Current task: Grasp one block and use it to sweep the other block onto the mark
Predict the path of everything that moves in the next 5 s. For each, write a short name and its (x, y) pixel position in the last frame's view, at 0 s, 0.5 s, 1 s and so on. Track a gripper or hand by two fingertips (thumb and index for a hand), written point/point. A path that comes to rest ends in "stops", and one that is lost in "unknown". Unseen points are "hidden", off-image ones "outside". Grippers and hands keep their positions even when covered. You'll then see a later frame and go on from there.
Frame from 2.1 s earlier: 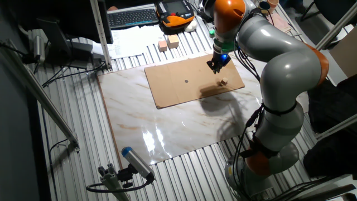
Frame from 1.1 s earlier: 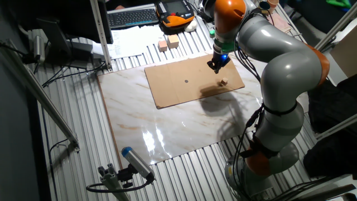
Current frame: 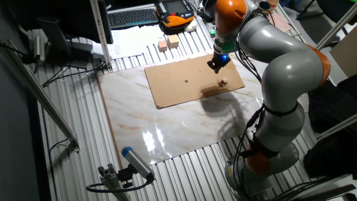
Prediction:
human hand on the left: outside outside outside (306, 7)/(302, 9) (307, 18)/(304, 20) (302, 31)/(297, 32) (296, 30)/(292, 30) (271, 48)/(267, 49) (231, 74)/(228, 79) (247, 57)/(244, 59) (279, 31)/(274, 30)
human hand on the right: outside outside outside outside (343, 36)/(340, 41) (339, 52)/(337, 56) outside outside outside outside (329, 72)/(325, 77)
gripper: (215, 72)/(215, 72) (215, 72)/(215, 72) (215, 72)/(215, 72) (216, 71)/(216, 71) (223, 66)/(223, 66) (230, 66)/(230, 66) (232, 67)/(235, 67) (225, 72)/(232, 70) (222, 72)/(230, 70) stops

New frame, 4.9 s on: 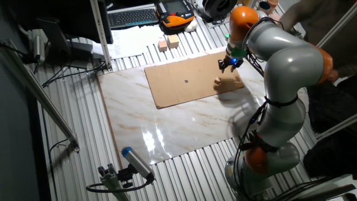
human hand on the left: (277, 31)/(273, 30) (286, 30)/(281, 28) (281, 30)/(276, 29) (278, 31)/(273, 29) stops
gripper: (222, 71)/(230, 71) (219, 72)/(227, 72) (218, 74)/(225, 74) (216, 77)/(223, 78) (215, 77)/(223, 79) (215, 77)/(222, 80) stops

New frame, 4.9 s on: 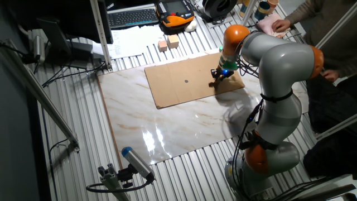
small wooden block: (218, 81) (218, 81) (217, 81) (217, 81) (216, 81) (216, 81) (215, 81) (213, 81) (212, 80) (210, 79) (206, 79)
human hand on the left: (277, 32)/(272, 30) outside outside (310, 27)/(306, 27) (319, 24)/(315, 24) (331, 19)/(327, 20) (341, 16)/(338, 17) (345, 17)/(342, 18) (343, 16)/(340, 17) (339, 13)/(336, 14) (336, 9)/(331, 9)
human hand on the right: (326, 72)/(322, 75) (326, 71)/(323, 75) outside outside outside outside outside outside outside outside (333, 21)/(330, 25)
gripper: (215, 79)/(220, 79) (215, 79)/(219, 79) (215, 79)/(219, 79) (215, 79)/(219, 78) (215, 80)/(219, 78) (215, 80)/(220, 78) (215, 80)/(220, 78) (214, 79)/(218, 78) (211, 78)/(215, 77) (209, 78)/(213, 77) (206, 78)/(210, 77)

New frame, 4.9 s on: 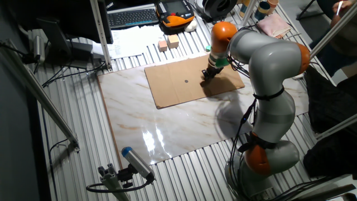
small wooden block: (207, 79) (203, 79) (200, 80) (197, 80) (193, 80) (189, 81) (187, 81) stops
red-handled screwdriver: (339, 8) (322, 6) (309, 14) (290, 21) (277, 26) (276, 28) (275, 30) stops
human hand on the left: (339, 11)/(334, 10) (324, 4)/(319, 6) (310, 12)/(305, 14) (294, 19)/(289, 21) (283, 23)/(278, 24) (283, 24)/(277, 25) (281, 26)/(275, 26) stops
human hand on the right: (334, 20)/(331, 24) (326, 25)/(323, 28) (324, 35)/(321, 39) (320, 53)/(317, 57) (317, 68)/(315, 70) stops
gripper: (207, 78)/(211, 77) (203, 78)/(207, 77) (200, 78)/(204, 77) (197, 79)/(201, 78) (193, 81)/(197, 80) (189, 81)/(193, 80) (185, 81)/(190, 81) (184, 81)/(188, 81) (182, 81)/(190, 81) (182, 81)/(192, 81) (187, 81)/(192, 81)

